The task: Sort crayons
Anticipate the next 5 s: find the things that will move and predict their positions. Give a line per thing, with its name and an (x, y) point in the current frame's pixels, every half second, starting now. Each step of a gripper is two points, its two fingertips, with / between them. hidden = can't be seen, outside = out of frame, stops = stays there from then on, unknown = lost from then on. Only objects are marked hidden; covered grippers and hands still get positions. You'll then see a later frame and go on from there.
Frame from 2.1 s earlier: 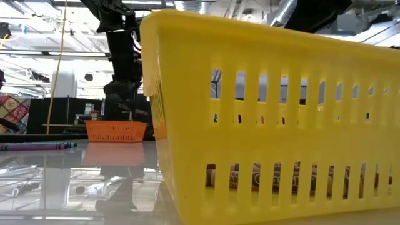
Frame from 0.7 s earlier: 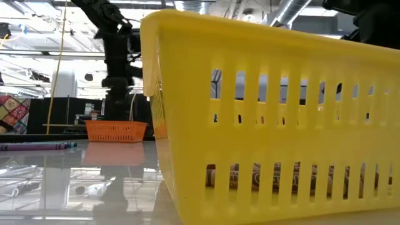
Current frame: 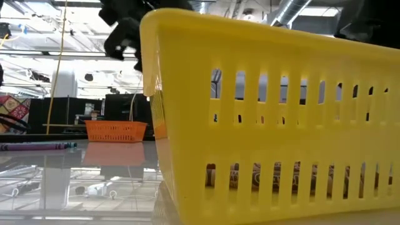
left gripper: (164, 101)/(173, 99) (166, 122)/(176, 120) (158, 133)/(169, 130) (164, 133)/(173, 131) (166, 127)/(173, 124) (159, 112)/(165, 110) (153, 98)/(157, 97) (136, 91)/(140, 90) (114, 104)/(118, 104) (109, 122)/(114, 121) (114, 115)/(120, 115)
right gripper: (359, 119)/(370, 120) (356, 122)/(367, 123) (350, 122)/(361, 123) (341, 122)/(351, 123) (334, 121)/(344, 122) (333, 118)/(343, 119) (332, 115)/(341, 117) (331, 114)/(340, 115) (331, 114)/(340, 115) (331, 114)/(340, 115) (321, 115)/(330, 116)

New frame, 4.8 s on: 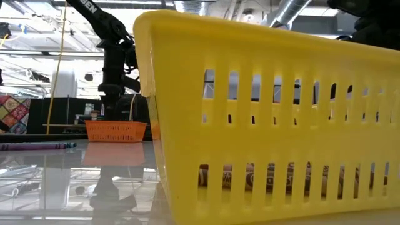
left gripper: (109, 126)/(115, 126) (122, 99)/(127, 98) (135, 72)/(139, 71) (132, 47)/(144, 46) (115, 60)/(131, 64) (118, 55)/(134, 59) (120, 50)/(137, 55) (123, 46)/(139, 51) outside outside outside
right gripper: (331, 114)/(340, 115) (306, 116)/(315, 117) (281, 119)/(290, 120) (266, 128)/(274, 129) (266, 129)/(274, 131) (263, 128)/(273, 130) (261, 127)/(272, 128) (259, 126)/(271, 128) outside outside outside

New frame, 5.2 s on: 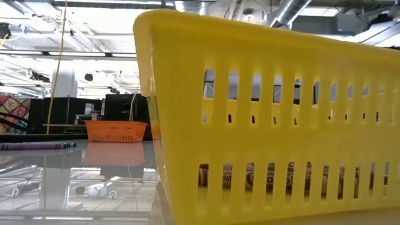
left gripper: outside outside outside outside outside (141, 67)/(144, 66) (133, 90)/(137, 89) (122, 121)/(126, 120) (119, 126)/(125, 125) (119, 121)/(126, 120) (132, 96)/(137, 94)
right gripper: outside outside outside outside outside (234, 38)/(244, 41) (244, 39)/(254, 42) (258, 40)/(268, 43) (281, 50)/(291, 53) (308, 63)/(318, 65) (309, 64)/(319, 66)

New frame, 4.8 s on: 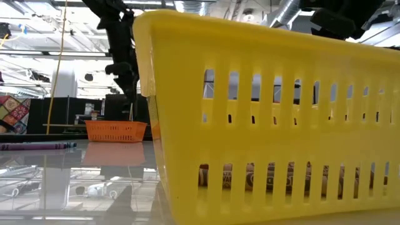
left gripper: (131, 104)/(136, 102) (135, 80)/(141, 78) (118, 58)/(126, 59) (104, 36)/(115, 39) (117, 36)/(131, 39) (143, 61)/(159, 62) (157, 51)/(172, 52) (165, 43)/(179, 45) (165, 39)/(179, 41) (166, 37)/(180, 39) (166, 43)/(178, 44)
right gripper: (309, 64)/(319, 66) (309, 64)/(319, 66) (330, 72)/(341, 74) (355, 83)/(367, 85) (375, 99)/(387, 101) (372, 116)/(384, 117) (328, 121)/(339, 123) (298, 126)/(309, 127) (292, 128)/(303, 129) (286, 129)/(297, 131) (283, 129)/(292, 131)

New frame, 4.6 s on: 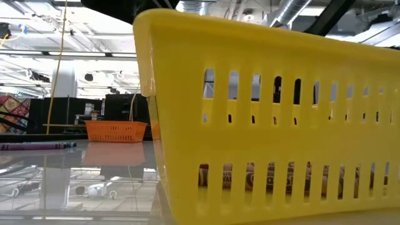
left gripper: (166, 38)/(180, 39) (165, 44)/(177, 45) (165, 50)/(175, 50) (167, 46)/(177, 46) (169, 42)/(178, 42) (171, 39)/(180, 39) (171, 39)/(180, 39) (172, 39)/(181, 39) (170, 39)/(180, 39) (183, 39)/(192, 40) (202, 40)/(212, 40)
right gripper: (284, 129)/(294, 131) (282, 129)/(291, 131) (282, 129)/(289, 130) (295, 117)/(302, 118) (308, 105)/(314, 106) (318, 90)/(325, 91) (334, 79)/(341, 81) (343, 68)/(350, 69) (346, 39)/(355, 40) outside outside

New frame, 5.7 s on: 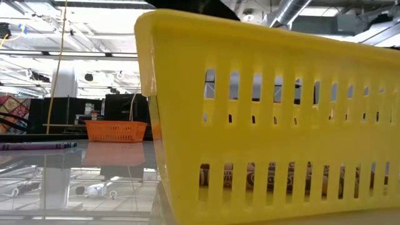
left gripper: (228, 41)/(238, 40) (215, 47)/(224, 46) (208, 53)/(218, 52) (203, 58)/(212, 56) (202, 58)/(211, 57) (201, 59)/(210, 58) (200, 59)/(211, 58) (200, 59)/(213, 58) (195, 66)/(210, 65) (187, 79)/(203, 78) (186, 81)/(202, 79)
right gripper: outside outside outside outside outside (363, 42)/(370, 45) (320, 56)/(328, 58) (298, 72)/(305, 73) (301, 89)/(307, 91) (314, 112)/(321, 114) (322, 122)/(329, 123)

